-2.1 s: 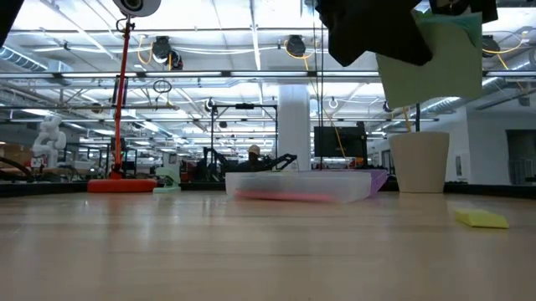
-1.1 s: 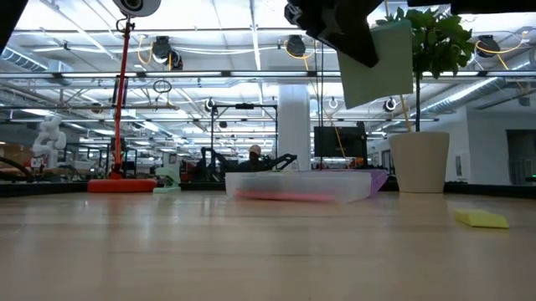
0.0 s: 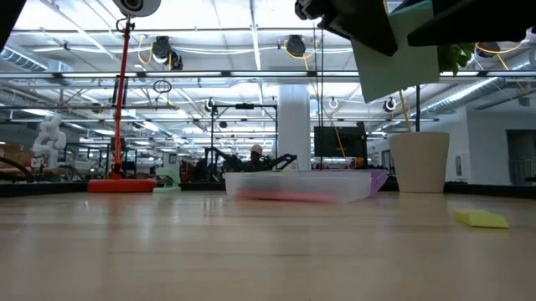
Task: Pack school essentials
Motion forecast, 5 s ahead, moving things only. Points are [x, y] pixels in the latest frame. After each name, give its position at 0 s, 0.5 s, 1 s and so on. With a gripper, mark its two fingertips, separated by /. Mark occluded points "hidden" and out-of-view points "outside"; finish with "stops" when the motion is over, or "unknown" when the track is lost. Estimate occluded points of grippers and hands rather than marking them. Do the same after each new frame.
green sticky note pad: [395, 50] [393, 54] [390, 57] [388, 59] [366, 76] [342, 109] [328, 141] [324, 159] [327, 169] [329, 177] [329, 179]
robot's left gripper: [391, 49]/[394, 49] [386, 54]/[389, 55] [386, 55]/[388, 55] [383, 57]/[388, 58] [276, 48]/[287, 54] [226, 98]/[236, 100] [239, 111]/[250, 110] [242, 107]/[254, 106] [242, 107]/[254, 106] [242, 107]/[254, 106] [247, 105]/[258, 102]
robot's right gripper: [415, 42]/[387, 28] [412, 36]/[397, 29] [413, 31]/[405, 28] [410, 30]/[409, 30] [383, 49]/[383, 49] [352, 80]/[352, 80] [335, 126]/[334, 125] [333, 146]/[332, 145] [342, 159]/[337, 151] [350, 165]/[335, 145] [366, 129]/[352, 122]

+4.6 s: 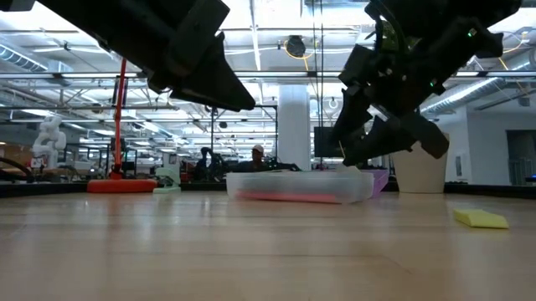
robot's left gripper: [243, 107]/[254, 105] [249, 103]/[260, 100] [262, 89]/[273, 81] [263, 86]/[274, 75] [261, 83]/[271, 73] [273, 96]/[285, 90] [280, 91]/[294, 79] [293, 58]/[309, 42] [296, 75]/[313, 61] [319, 69]/[338, 55] [320, 67]/[339, 54]
robot's right gripper: [350, 159]/[335, 141] [386, 123]/[369, 123] [504, 85]/[443, 109] [525, 122]/[447, 136] outside/[446, 169] outside/[455, 162] outside/[476, 167] outside/[522, 184] outside/[534, 202] outside/[483, 167] [532, 186]/[450, 181]

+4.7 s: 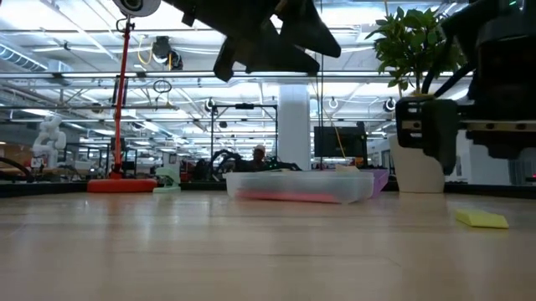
yellow eraser: [482, 218] [484, 219] [487, 219] [485, 213] [463, 176] [446, 162] [388, 213] stops
robot's left gripper: [320, 66]/[340, 52] [320, 69]/[339, 56] [320, 68]/[340, 55] [320, 64]/[340, 50] [322, 59]/[341, 46] [337, 48]/[354, 36] [335, 37]/[359, 29] [310, 89]/[321, 91] [310, 88]/[323, 88] stops
robot's right gripper: outside/[456, 170] outside/[453, 201] [513, 235]/[457, 227] [494, 231]/[460, 227] [481, 176]/[451, 177] [455, 158]/[432, 163] [413, 138]/[399, 148] [421, 153]/[400, 159] [418, 212]/[385, 208] [409, 235]/[392, 229] [410, 237]/[401, 234]

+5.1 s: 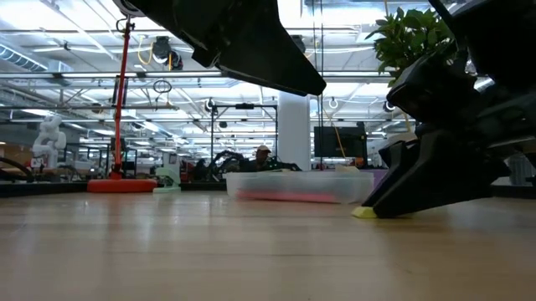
yellow eraser: [385, 212] [413, 162] [398, 107] [386, 61] [386, 54] [380, 55] [347, 92] [314, 135] [305, 145] [305, 164] [307, 164]
robot's left gripper: [310, 89]/[324, 88] [329, 63]/[338, 64] [344, 29]/[342, 51] [360, 20]/[360, 48] [374, 43]/[374, 66] [376, 45]/[376, 48] [341, 88]/[341, 90] [311, 134]/[310, 136] [307, 131]/[307, 133] [309, 163]/[308, 167] [305, 165]/[304, 170]
robot's right gripper: [411, 234]/[401, 231] [420, 169]/[407, 173] [403, 77]/[392, 88] [385, 58]/[376, 71] [380, 44]/[372, 59] [390, 30]/[372, 59] [404, 43]/[388, 75] [423, 42]/[403, 68] stops

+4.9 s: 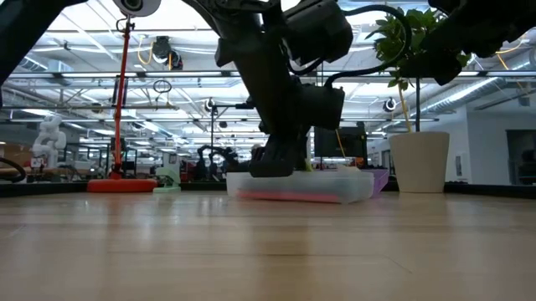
yellow eraser: [307, 166] [309, 155] [299, 154] [293, 177] stops
robot's left gripper: [304, 164]/[303, 168] [308, 153]/[304, 168] [298, 151]/[295, 165] [300, 151]/[296, 167] [273, 96]/[277, 100] [232, 62]/[232, 62] [196, 63]/[196, 62] [169, 77]/[168, 76] [159, 80]/[158, 79] [157, 71]/[156, 70] [143, 44]/[142, 43]
robot's right gripper: [424, 45]/[405, 70] [421, 43]/[403, 69] [421, 41]/[403, 69] [421, 42]/[403, 69] [423, 42]/[405, 64] [419, 66]/[418, 66] [422, 74]/[422, 74] [424, 92]/[424, 92] [427, 85]/[427, 85] [436, 75]/[436, 75] [445, 57]/[445, 57]

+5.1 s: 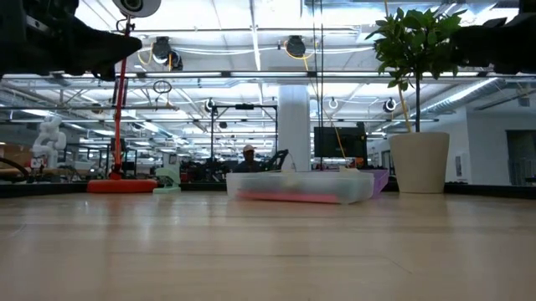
robot's left gripper: [140, 41]/[139, 40] [138, 38]/[136, 37] [139, 43]/[138, 42] [140, 57]/[139, 57] [125, 39]/[124, 39] [123, 58]/[123, 58] [129, 73]/[129, 73] stops
robot's right gripper: [454, 50]/[454, 50] [438, 56]/[438, 56] [420, 78]/[420, 78] stops

